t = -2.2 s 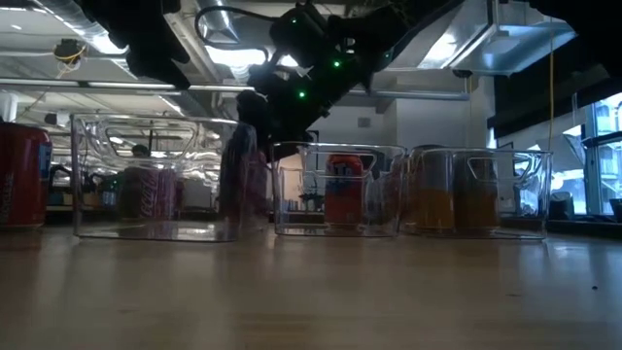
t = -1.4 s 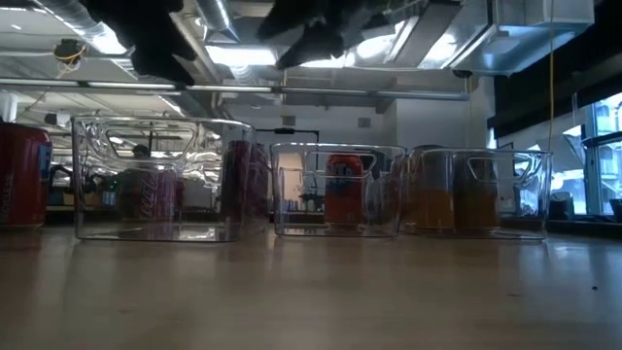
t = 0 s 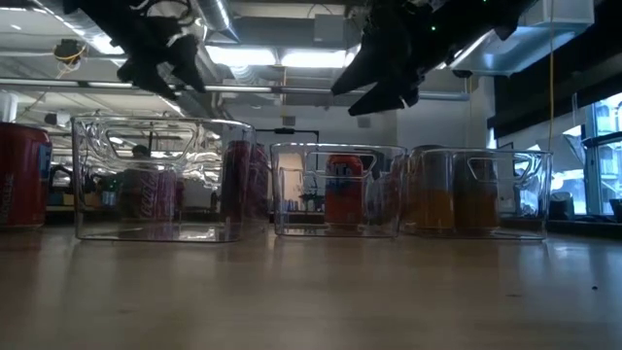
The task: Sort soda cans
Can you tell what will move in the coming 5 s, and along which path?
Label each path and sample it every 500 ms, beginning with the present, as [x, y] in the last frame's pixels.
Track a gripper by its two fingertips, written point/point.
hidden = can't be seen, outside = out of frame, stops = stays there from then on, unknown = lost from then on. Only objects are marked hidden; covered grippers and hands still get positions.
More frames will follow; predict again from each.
red Coca-Cola can: [157, 193] [157, 193] [157, 193] [157, 193] [157, 193] [157, 193] [158, 192] [161, 176] [174, 128] [182, 127] [186, 157]
robot's left gripper: [180, 96]/[205, 90] [175, 110]/[204, 104] [144, 133]/[174, 139] [131, 138]/[162, 148] [131, 153]/[162, 163] [130, 170]/[159, 181] [134, 174]/[156, 183] [147, 158]/[167, 165] [163, 105]/[178, 104] [185, 102]/[188, 99] [193, 132]/[193, 134]
robot's right gripper: [333, 92]/[350, 114] [334, 93]/[353, 110] [334, 93]/[352, 109] [334, 94]/[352, 109] [332, 108]/[349, 122] [332, 109]/[347, 124] [332, 108]/[347, 123] [332, 109]/[347, 123] [329, 104]/[344, 119] stops

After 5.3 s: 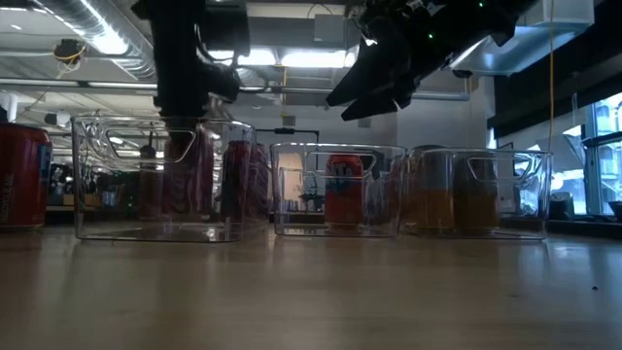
robot's left gripper: [188, 159]/[190, 162] [191, 166]/[194, 171] [188, 160]/[189, 164] [192, 125]/[198, 124] [161, 100]/[184, 109] [166, 107]/[195, 114] [158, 139]/[183, 152] [159, 154]/[176, 168] [157, 169]/[167, 186] [148, 182]/[162, 193] [153, 186]/[166, 191]

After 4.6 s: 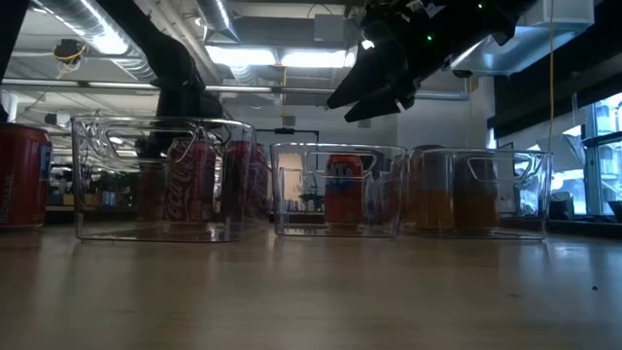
red Coca-Cola can: [158, 194] [160, 188] [173, 131] [192, 79] [205, 46] [173, 81] [162, 150] [162, 170] [166, 179] stops
robot's left gripper: [150, 186]/[165, 194] [156, 180]/[169, 185] [168, 131]/[179, 133] [191, 89]/[200, 82] [218, 46]/[219, 20] [180, 92]/[176, 76] [167, 147]/[163, 147] [169, 172]/[166, 179] [171, 164]/[165, 171] [185, 102]/[180, 93] [202, 56]/[198, 39]
robot's right gripper: [329, 105]/[347, 120] [329, 105]/[347, 120] [329, 105]/[347, 119] [329, 105]/[346, 119] [329, 105]/[346, 119] [329, 105]/[346, 119] [328, 104]/[346, 118] [328, 104]/[346, 119] [328, 104]/[346, 119] [329, 105]/[346, 119] [390, 47]/[389, 85]

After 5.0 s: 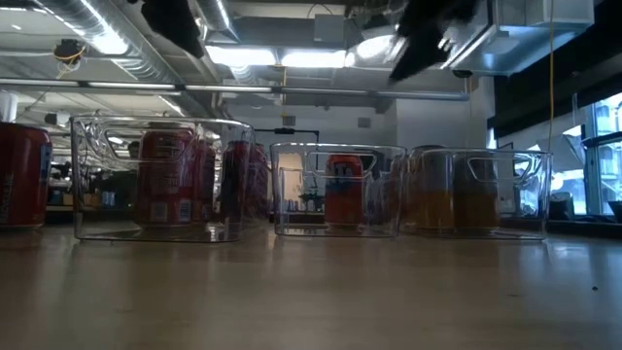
robot's left gripper: [202, 56]/[198, 39] [204, 53]/[200, 34] [203, 54]/[202, 33] [209, 49]/[211, 25] [212, 48]/[213, 24] [213, 47]/[214, 22] [213, 47]/[216, 23] [215, 48]/[217, 24] [216, 46]/[219, 22] [216, 46]/[220, 21] [218, 42]/[225, 15]
robot's right gripper: [390, 47]/[389, 85] outside/[614, 10] outside outside outside outside outside outside outside outside outside/[393, 39]

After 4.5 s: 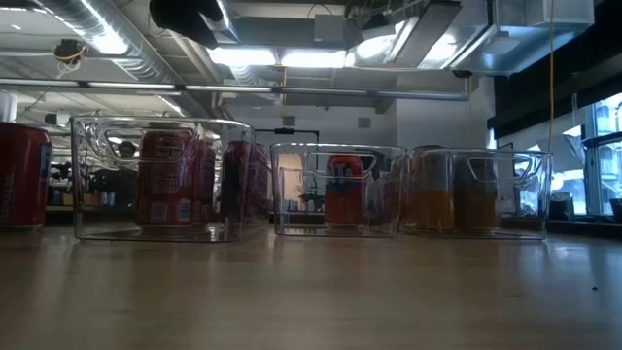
red Coca-Cola can: hidden hidden [277, 80] [267, 83] [255, 88] [244, 107] [234, 139] [225, 176] [226, 179] [231, 179] [235, 180]
robot's left gripper: [216, 46]/[220, 21] [218, 42]/[225, 15] [225, 56]/[228, 44] [223, 85]/[223, 84] [226, 105]/[226, 104] [185, 68]/[185, 67] [181, 50]/[181, 50] [181, 58]/[181, 57] [185, 53]/[185, 52] stops
robot's right gripper: outside outside/[393, 39] [308, 46]/[319, 72] [274, 44]/[288, 64] [249, 23]/[265, 47] [238, 61]/[257, 79] [227, 94]/[247, 105] [222, 136]/[242, 140] [221, 139]/[241, 144] [223, 139]/[244, 144] [220, 130]/[248, 139]

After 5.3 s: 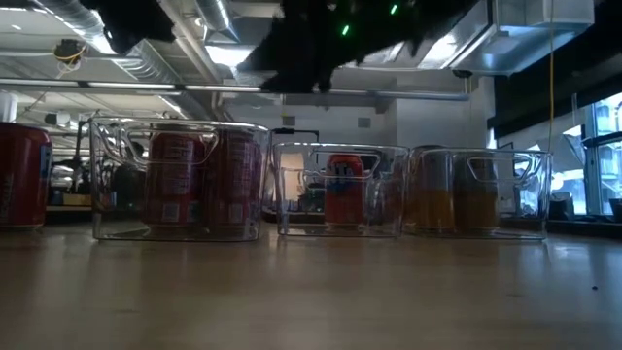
red Coca-Cola can: [175, 180] [175, 180] [175, 180] [181, 182] [187, 184] [191, 186] stops
clear plastic bin: [180, 180] [180, 180] [179, 181] [187, 183] [192, 184] stops
robot's left gripper: [175, 43]/[174, 33] [126, 38]/[125, 37] [130, 131]/[130, 131] [147, 170]/[147, 170] [158, 178]/[158, 178] [161, 181]/[161, 181] [163, 88]/[162, 84] [118, 113]/[110, 104] [98, 122]/[89, 110] [70, 126]/[52, 112] [40, 129]/[20, 120]
robot's right gripper: [236, 73]/[259, 92] [245, 45]/[264, 71] [244, 41]/[262, 70] [244, 38]/[260, 68] [247, 46]/[262, 74] [249, 51]/[264, 78] [250, 58]/[266, 79] [259, 81]/[276, 96] stops

